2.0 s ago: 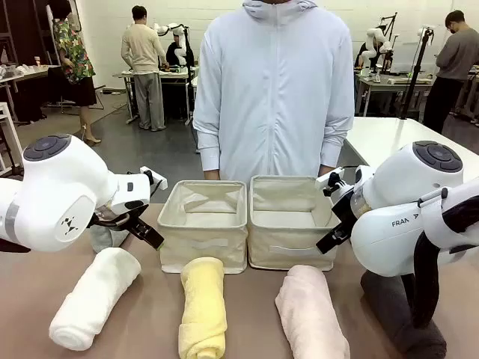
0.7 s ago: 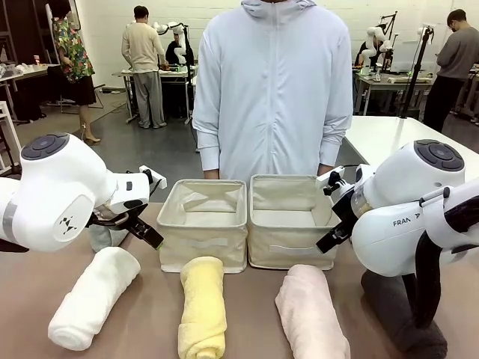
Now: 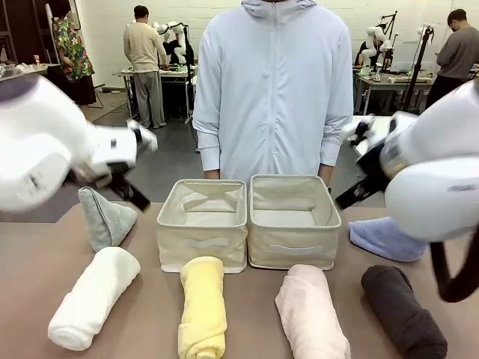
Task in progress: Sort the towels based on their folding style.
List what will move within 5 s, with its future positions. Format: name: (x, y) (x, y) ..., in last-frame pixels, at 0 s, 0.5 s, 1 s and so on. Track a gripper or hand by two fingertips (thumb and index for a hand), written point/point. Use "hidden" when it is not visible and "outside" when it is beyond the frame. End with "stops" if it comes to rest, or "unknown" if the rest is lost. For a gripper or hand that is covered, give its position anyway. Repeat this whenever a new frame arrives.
white rolled towel: (95, 298) (95, 298) (95, 298) (95, 298) (95, 298) (95, 298) (95, 298) (95, 298) (94, 299) (123, 268) (202, 188)
hand on the left: (220, 197)/(214, 208) (220, 197)/(214, 208) (220, 197)/(214, 208) (220, 197)/(214, 208) (220, 197)/(214, 208) (220, 197)/(214, 208) (226, 178)/(222, 187) (188, 174)/(183, 186) (120, 275)/(75, 286) (139, 262)/(97, 276) (205, 179)/(188, 198)
hand on the right: (317, 194)/(320, 206) (317, 194)/(320, 206) (317, 194)/(320, 206) (316, 194)/(320, 206) (316, 194)/(319, 206) (315, 194)/(319, 206) (312, 195)/(316, 207) (307, 196)/(311, 208) (301, 190)/(305, 202) (304, 192)/(308, 204) (315, 202)/(319, 213)
robot's left gripper: (147, 208)/(123, 188) (135, 129)/(106, 103) (132, 134)/(105, 108) (132, 132)/(105, 106) (68, 114)/(74, 105) outside/(30, 97) outside/(12, 89) outside/(9, 93) outside/(10, 91) outside/(10, 91) (41, 133)/(37, 125)
robot's right gripper: (367, 190)/(338, 206) (430, 151)/(391, 181) (442, 141)/(400, 176) (432, 151)/(399, 183) (470, 155)/outside outside outside outside stops

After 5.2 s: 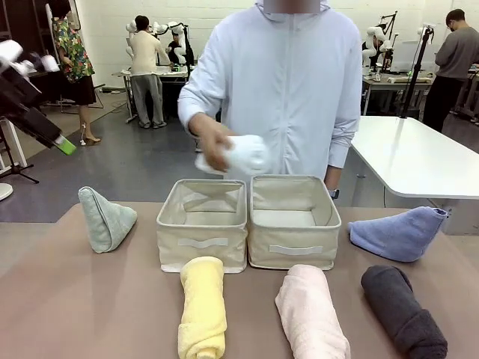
white rolled towel: (234, 156) (288, 185) (287, 196) (288, 209) stops
pink rolled towel: (312, 316) (312, 316) (312, 316) (312, 316) (312, 316) (312, 316) (312, 316) (312, 316) (312, 316) (313, 318) (309, 244)
green triangle-folded towel: (106, 220) (106, 220) (106, 220) (106, 220) (106, 220) (106, 220) (98, 213) (56, 176) (40, 165) (41, 167) (63, 162)
hand on the left: (232, 145)/(225, 168) (291, 172)/(306, 181) (291, 187)/(307, 200) (282, 182)/(288, 193) (244, 171)/(238, 181) (209, 199)/(203, 210) (212, 194)/(207, 204) (238, 167)/(236, 177) (300, 235)/(276, 265) (328, 296)/(294, 338) (310, 232)/(300, 256)
hand on the right: (320, 206)/(323, 217) (330, 209)/(333, 221) (330, 209)/(333, 220) (322, 205)/(326, 216) (313, 197)/(317, 209) (308, 191)/(312, 203) (310, 193)/(313, 204) (316, 202)/(320, 213) (320, 203)/(324, 214) (320, 199)/(323, 210) (322, 203)/(325, 214)
robot's left gripper: (70, 151)/(55, 145) (93, 186)/(68, 182) (103, 204)/(76, 199) (103, 203)/(77, 199) (98, 210)/(90, 208) (97, 212)/(91, 210) (93, 207)/(89, 206) (24, 154)/(21, 151) (3, 138)/(1, 135) (10, 142)/(7, 139) (26, 138)/(25, 134)

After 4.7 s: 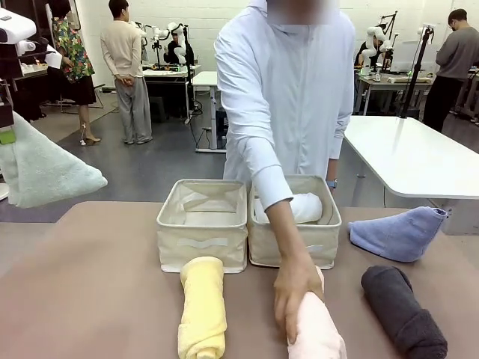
pink rolled towel: (313, 319) (305, 214) (296, 197) (295, 210) (294, 218) stops
green triangle-folded towel: (41, 167) (82, 163) (136, 175) (167, 180) (188, 182) (193, 195) (190, 215) (189, 224) stops
hand on the left: (323, 301)/(293, 343) (304, 203)/(306, 219) (301, 183)/(317, 189) (299, 202)/(315, 214) (297, 211)/(313, 225) (295, 213)/(311, 226) (300, 206)/(301, 218) (276, 177)/(270, 187) (235, 183)/(230, 193) (218, 199)/(213, 209) (214, 200)/(209, 210)
hand on the right: (319, 197)/(323, 209) (323, 206)/(327, 217) (327, 208)/(330, 219) (325, 206)/(329, 217) (324, 206)/(328, 217) (324, 206)/(328, 217) (323, 206)/(327, 217) (320, 206)/(324, 217) (314, 199)/(318, 211) (310, 194)/(314, 206) (309, 193)/(313, 205)
robot's left gripper: (9, 142)/(7, 139) (53, 132)/(54, 129) (111, 144)/(114, 141) (153, 151)/(156, 149) (167, 147)/(170, 144) (174, 171)/(176, 169) (173, 195)/(175, 193) (171, 214)/(173, 212) (173, 217)/(182, 205) (173, 218)/(182, 207) (172, 215)/(183, 202)

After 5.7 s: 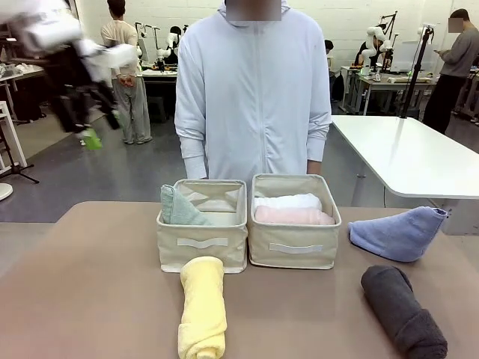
dark gray rolled towel: (404, 313) (404, 313) (404, 313) (404, 313) (404, 313) (404, 313) (405, 314) (396, 297) (369, 246) (342, 196) (295, 204)
hand on the left: (209, 202)/(204, 212) (213, 201)/(207, 211) (219, 199)/(214, 210) (226, 198)/(220, 209) stops
hand on the right: (307, 192)/(311, 204) (311, 194)/(315, 206) (315, 196)/(318, 208) (326, 209)/(332, 222) (345, 239)/(367, 255) (365, 269)/(402, 288) (376, 299)/(427, 317) (370, 293)/(422, 310) (355, 238)/(392, 258) (341, 182)/(362, 205) (274, 185)/(292, 215)
robot's left gripper: (91, 148)/(112, 130) (41, 157)/(64, 139) (41, 155)/(64, 136) (28, 126)/(55, 112) outside outside stops
robot's right gripper: outside outside outside outside outside outside outside outside (458, 173)/(470, 196) outside outside

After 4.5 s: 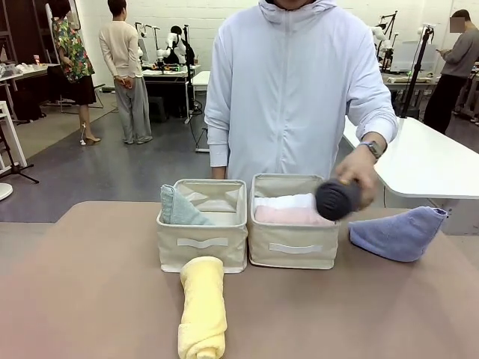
dark gray rolled towel: (342, 196) (295, 204) (292, 215) (290, 222) (288, 228) hidden hidden hidden hidden hidden hidden
blue triangle-folded towel: (400, 234) (400, 234) (400, 234) (400, 234) (401, 234) (401, 234) (402, 233) (404, 233) (406, 232) (414, 213) (430, 189)
hand on the left: (226, 195)/(220, 207) (226, 195)/(220, 207) (225, 194)/(219, 206) (224, 194)/(218, 206) (221, 195)/(215, 207) (219, 196)/(213, 207) (217, 197)/(211, 208) (213, 198)/(207, 209) (210, 199)/(204, 210) (208, 199)/(202, 210) (227, 187)/(222, 196)
hand on the right: (341, 182)/(362, 205) (274, 185)/(292, 215) (271, 199)/(287, 227) (270, 209)/(287, 233) (270, 215)/(287, 237) (275, 207)/(291, 228) (280, 199)/(295, 219) (291, 195)/(301, 211) (302, 191)/(308, 205) (308, 192)/(311, 204) (311, 193)/(315, 205)
robot's right gripper: outside outside (443, 190)/(445, 208) (430, 189)/(427, 205) (430, 190)/(427, 206) (430, 206)/(426, 224) (421, 223)/(420, 228) (422, 223)/(422, 224) (426, 221)/(425, 224) (434, 204)/(433, 208) outside

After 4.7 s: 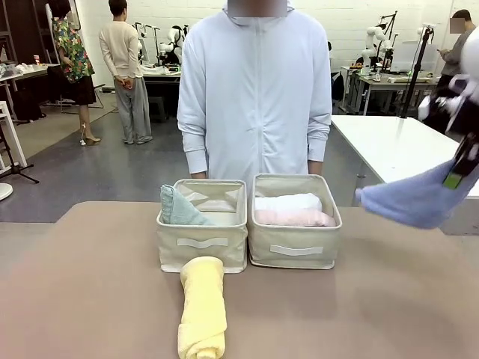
yellow rolled towel: (203, 310) (203, 310) (203, 310) (203, 308) (229, 269) (272, 205) (290, 192) (290, 202) stops
blue triangle-folded towel: (421, 195) (435, 185) (418, 176) (374, 178) (388, 186) (442, 192) (461, 196) (451, 193) (380, 191) (379, 190) (334, 175)
hand on the left: (208, 198)/(202, 209) (240, 179)/(235, 188) (240, 248)/(216, 264) (226, 294)/(191, 320) (245, 252)/(227, 274) (282, 187)/(289, 198) (298, 176)/(314, 186) (296, 190)/(309, 200) (284, 154)/(280, 163) (233, 184)/(228, 195) (212, 197)/(206, 208)
hand on the right: (308, 192)/(311, 204) (314, 194)/(317, 206) (317, 197)/(320, 209) (320, 199)/(323, 210) (322, 201)/(325, 213) (323, 204)/(327, 216) (322, 205)/(326, 216) (320, 205)/(323, 216) (316, 199)/(320, 211) (311, 194)/(315, 206) (308, 192)/(312, 204)
robot's right gripper: (452, 179)/(451, 183) outside (466, 156)/(465, 161) (394, 153)/(394, 158) (385, 155)/(386, 161) outside outside outside (403, 165)/(404, 170) (400, 163)/(402, 168) (375, 156)/(377, 161)

